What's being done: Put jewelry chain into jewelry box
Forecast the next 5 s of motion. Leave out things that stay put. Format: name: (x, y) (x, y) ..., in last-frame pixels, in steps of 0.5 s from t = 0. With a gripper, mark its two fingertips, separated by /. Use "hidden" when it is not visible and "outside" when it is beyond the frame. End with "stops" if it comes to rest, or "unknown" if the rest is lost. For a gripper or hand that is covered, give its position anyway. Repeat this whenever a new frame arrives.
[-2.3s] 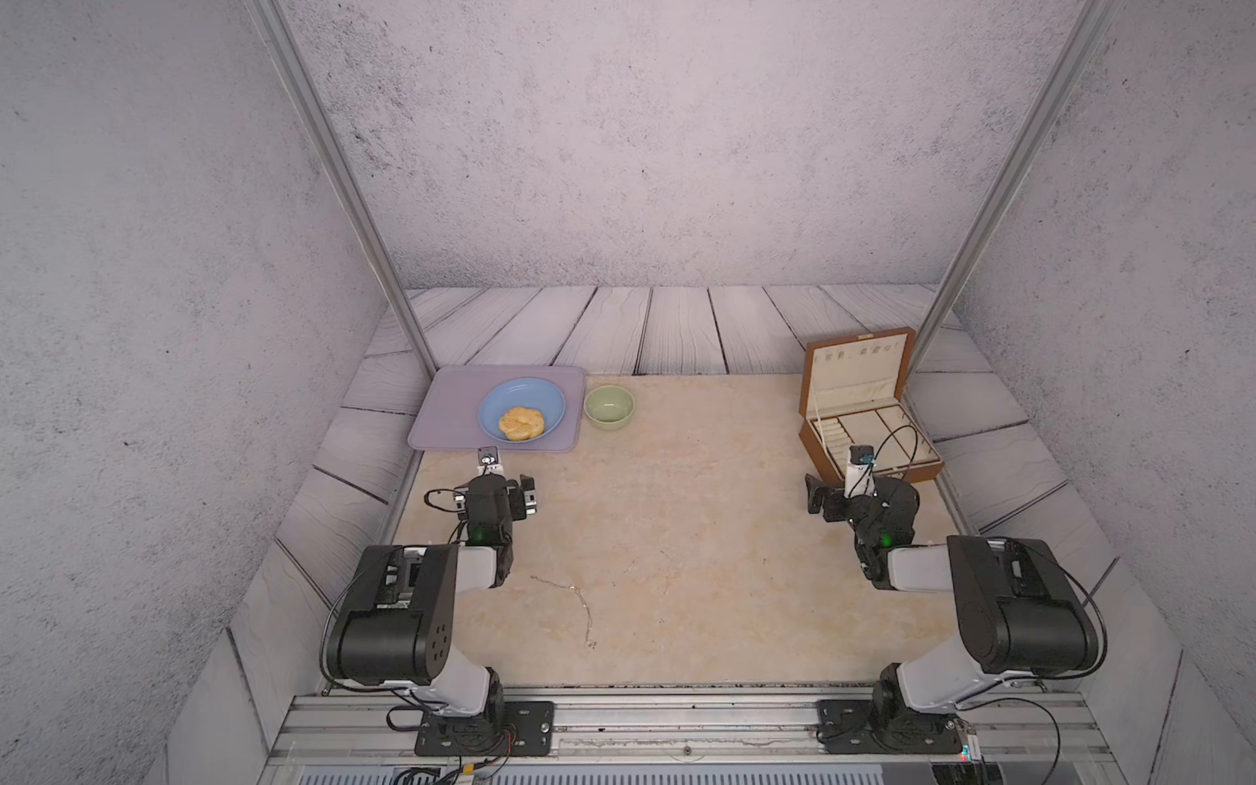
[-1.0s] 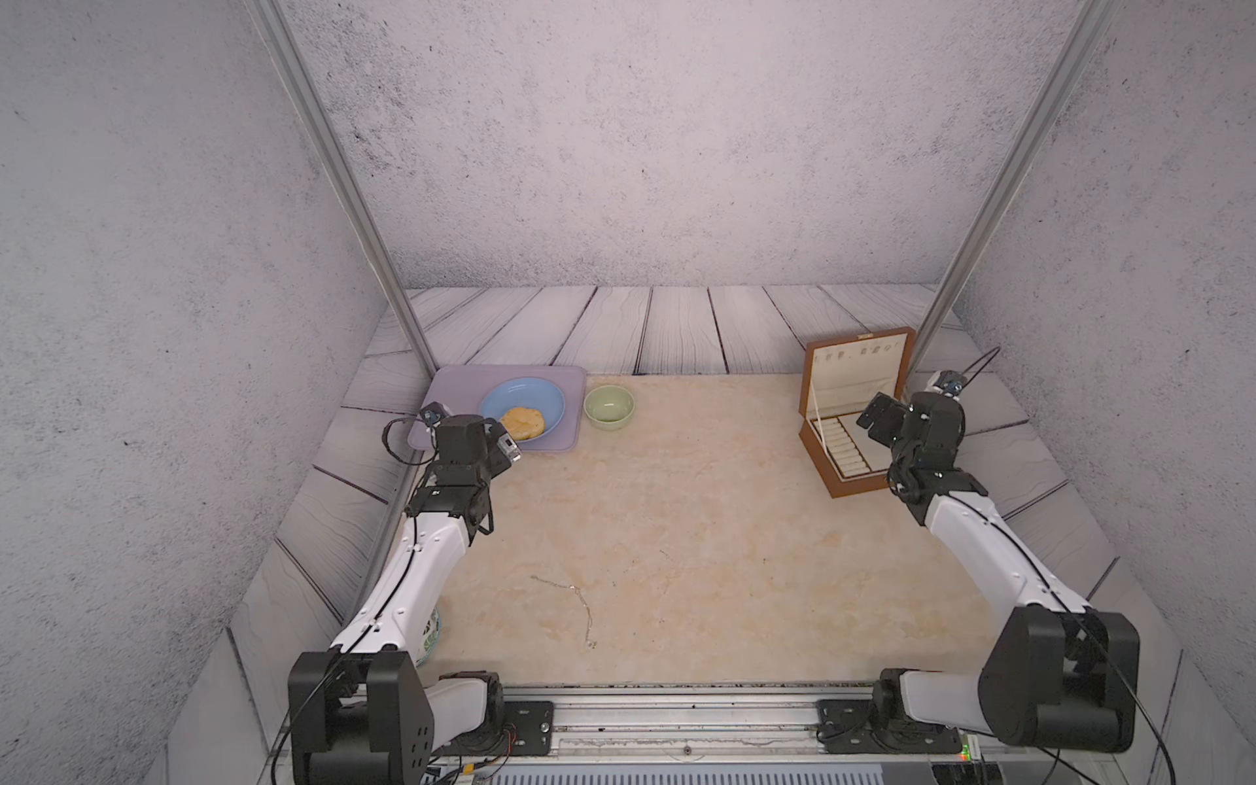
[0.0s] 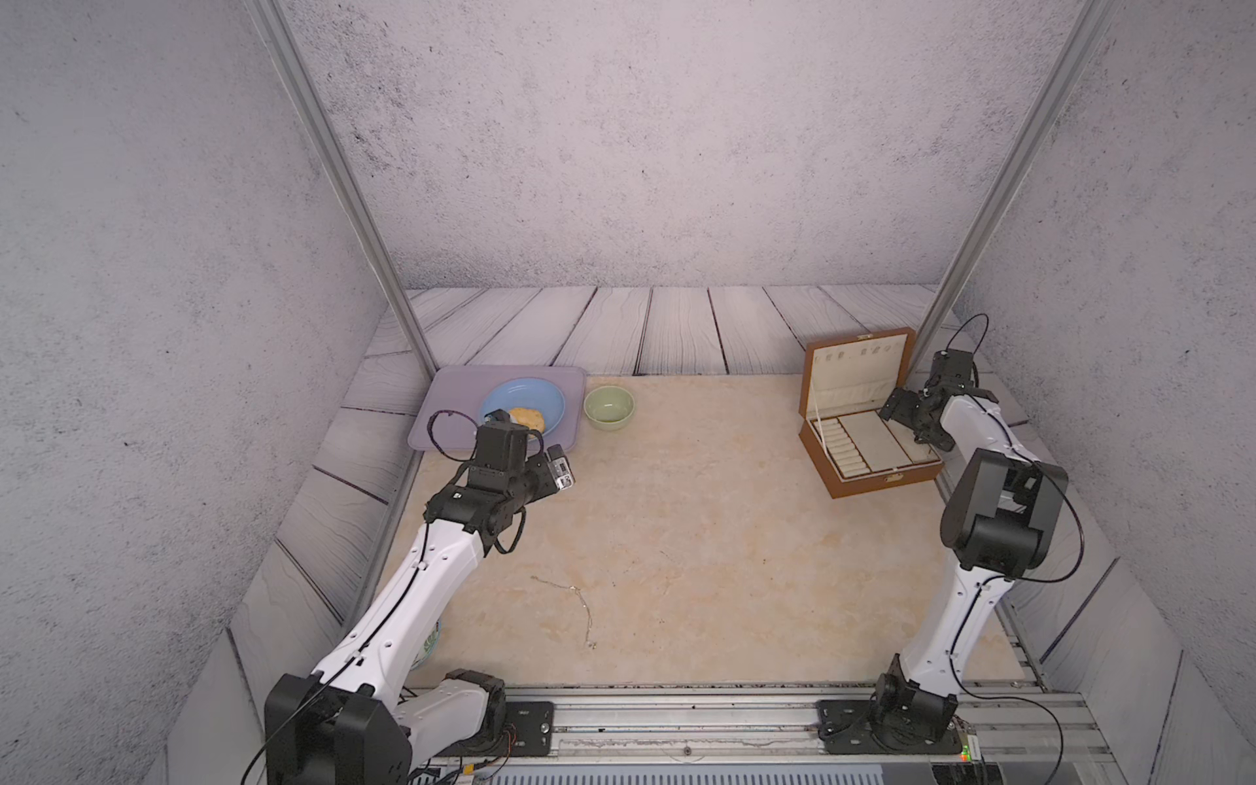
brown jewelry box: (866, 416) (866, 416) (852, 410) (837, 409) (822, 408) (807, 406) (779, 430) (704, 467) (691, 473) (683, 479) (683, 482)
robot's left gripper: (519, 479)/(566, 461) (520, 480)/(567, 462) (523, 480)/(569, 462) (530, 484)/(576, 467) (526, 486)/(573, 469) (524, 486)/(572, 468) (525, 485)/(573, 468) (523, 496)/(571, 479) (519, 508)/(568, 490) stops
robot's right gripper: (890, 413)/(933, 436) (892, 425)/(932, 448) (872, 429)/(908, 455) (827, 443)/(856, 459) (841, 447)/(861, 456) (844, 451)/(848, 453) (816, 472)/(820, 473) (754, 500)/(758, 500) (740, 507)/(744, 508) (733, 514)/(737, 515) (726, 513)/(747, 514)

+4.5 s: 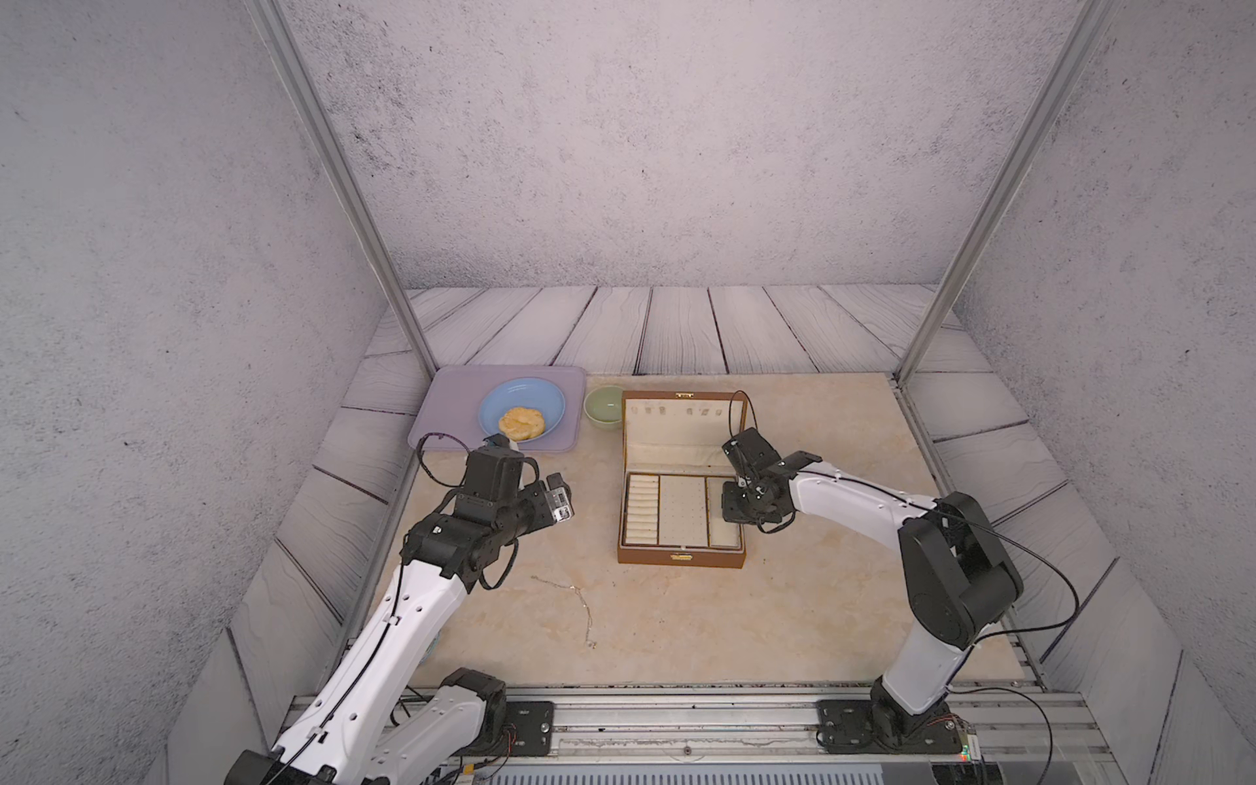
robot's left gripper: (519, 508)/(568, 491) (518, 510)/(566, 492) (509, 522)/(559, 502) (530, 531)/(562, 517) (554, 616)/(574, 610) (581, 638)/(596, 634) (584, 643)/(600, 639) (586, 647)/(590, 646) (582, 645)/(582, 645) (576, 624)/(576, 624) (563, 597)/(573, 594)
robot's right gripper: (733, 514)/(737, 514) (726, 514)/(747, 515) (730, 479)/(775, 481) (727, 472)/(775, 474) (742, 484)/(791, 484) stops

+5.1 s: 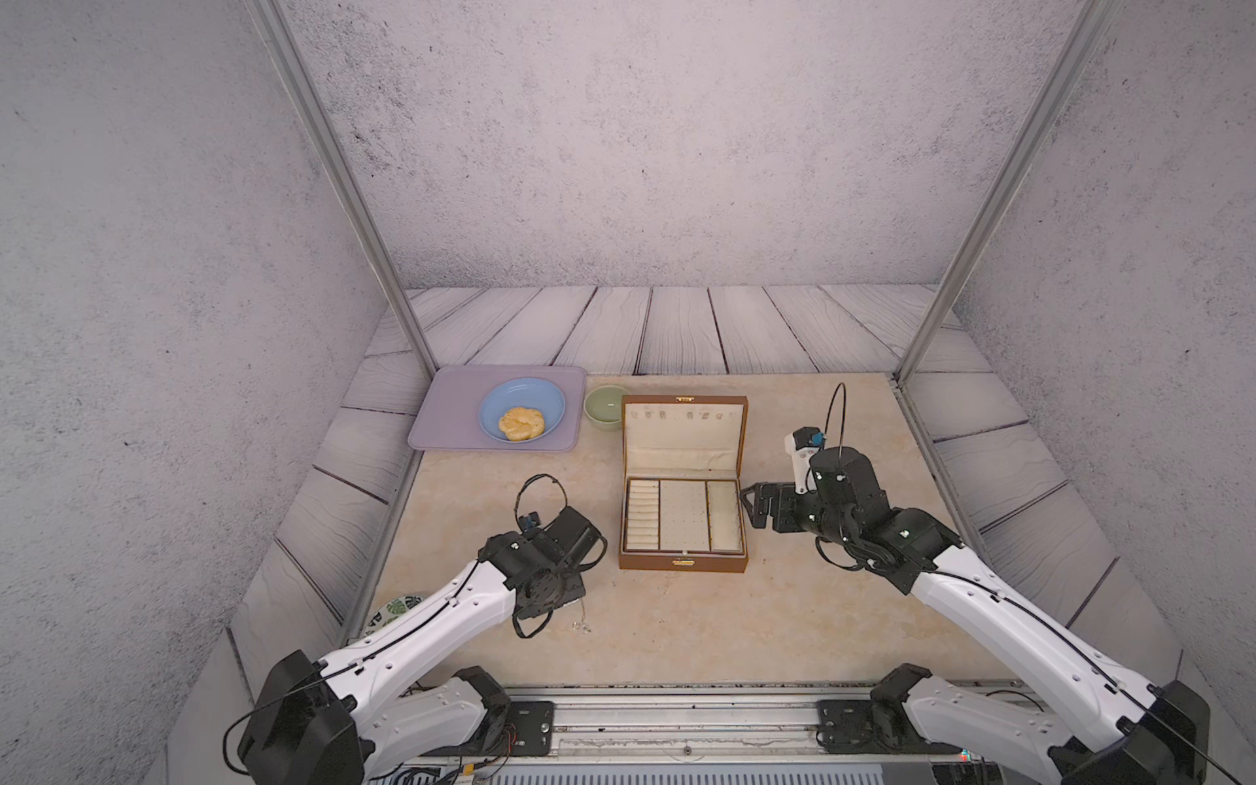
thin jewelry chain: (575, 597) (575, 597) (575, 597) (573, 595) (563, 591) (561, 543) (568, 499) (591, 462) (605, 444) stops
robot's left gripper: (547, 595)/(563, 589) (528, 579)/(541, 571) (533, 579)/(545, 572) (540, 573)/(540, 573) (539, 543)/(539, 543) (551, 470)/(551, 470) (572, 401)/(572, 401) (594, 371)/(594, 371) (601, 368)/(601, 368) stops
robot's right gripper: (742, 494)/(790, 493) (741, 495)/(789, 494) (730, 502)/(774, 498) (725, 505)/(768, 501) (725, 504)/(769, 500) (716, 488)/(759, 479) (671, 487)/(708, 457) (618, 482)/(643, 448) (600, 442)/(630, 410) (601, 435)/(613, 421) (602, 434)/(614, 420)

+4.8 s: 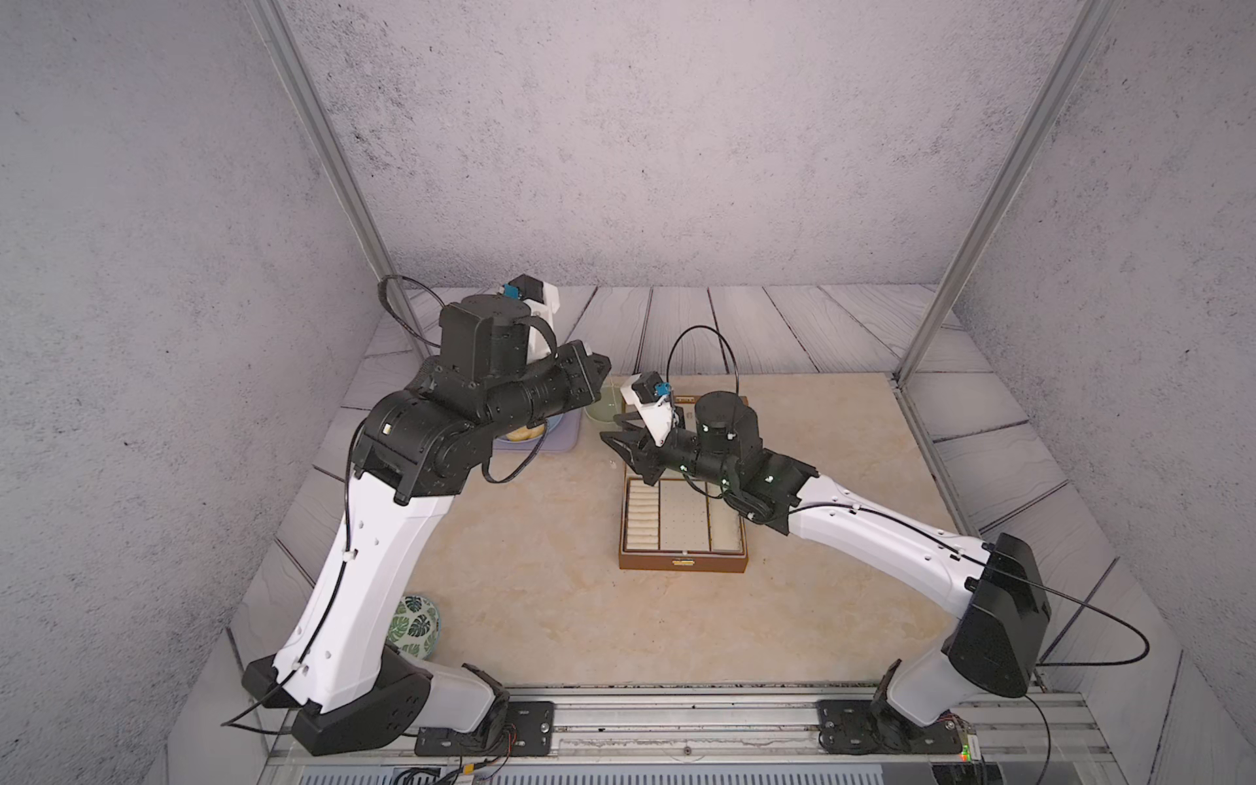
robot's left gripper: (607, 363)/(607, 363) (607, 364)/(607, 364) (609, 365)/(609, 365) (609, 366)/(609, 366) (607, 365)/(607, 365) (605, 364)/(605, 364) (601, 358)/(601, 358) (603, 356)/(603, 356) (603, 356)/(603, 356) (603, 356)/(603, 356) (585, 396)/(585, 396)
robot's right gripper: (601, 436)/(613, 421) (602, 434)/(614, 421) (601, 447)/(614, 430) (595, 432)/(608, 417) (586, 449)/(595, 433) (586, 450)/(593, 439) (587, 450)/(593, 439) (586, 449)/(592, 439) (586, 448)/(590, 441) (588, 444)/(588, 443) (627, 451)/(628, 450)

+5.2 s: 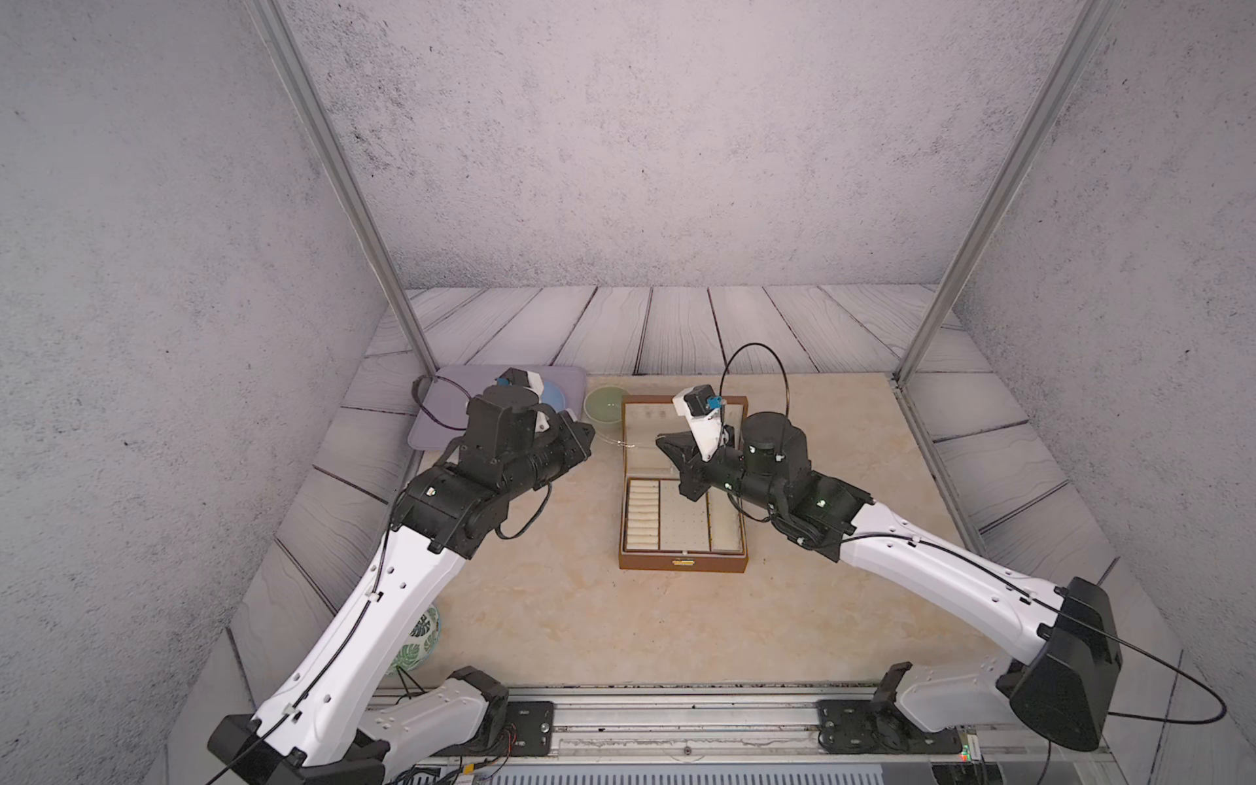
thin jewelry chain: (624, 447) (659, 457) (695, 467) (700, 464) (705, 462) (710, 459) (710, 459) (709, 463) (697, 457) (684, 453) (696, 466)
robot's left gripper: (591, 429)/(591, 429) (614, 456)/(626, 444) (640, 457)/(655, 441) (649, 431)/(661, 414) (651, 426)/(660, 407) (651, 427)/(660, 408) (651, 430)/(659, 412) (650, 439)/(658, 421) (636, 424)/(653, 408) (639, 431)/(661, 433) (677, 451)/(693, 459)
robot's right gripper: (656, 442)/(657, 441) (690, 464)/(690, 464) (734, 484)/(734, 484) (755, 479)/(755, 479) (755, 479)/(755, 478) (755, 479)/(756, 478) (753, 478)/(755, 478) (753, 479)/(754, 479) (732, 483)/(733, 482) (706, 456)/(707, 455) (701, 451)/(702, 450)

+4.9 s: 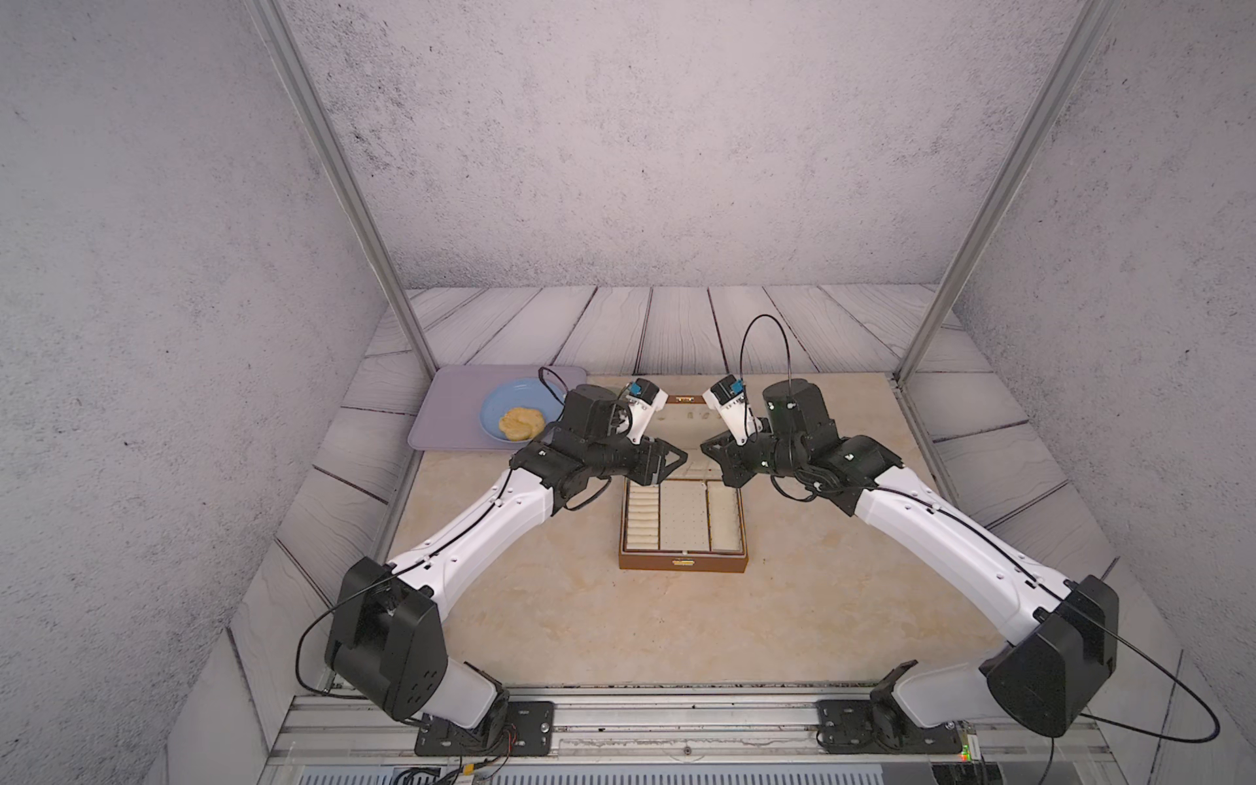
thin jewelry chain: (695, 465) (703, 471) (703, 470) (703, 469) (700, 469) (691, 467) (673, 444) (665, 436) stops
robot's left gripper: (670, 449)/(686, 456) (691, 457)/(705, 466) (694, 454)/(706, 461) (699, 453)/(705, 458) (703, 456)/(703, 456) (685, 449)/(685, 449) (666, 426)/(666, 426) (652, 418)/(652, 418) (652, 424)/(652, 424) stops
robot's right gripper: (702, 449)/(702, 448) (701, 453)/(702, 452) (701, 453)/(701, 453) (700, 454)/(701, 453) (700, 453)/(701, 453) (693, 449)/(694, 449) (673, 423)/(674, 423) (666, 416)/(667, 415) stops

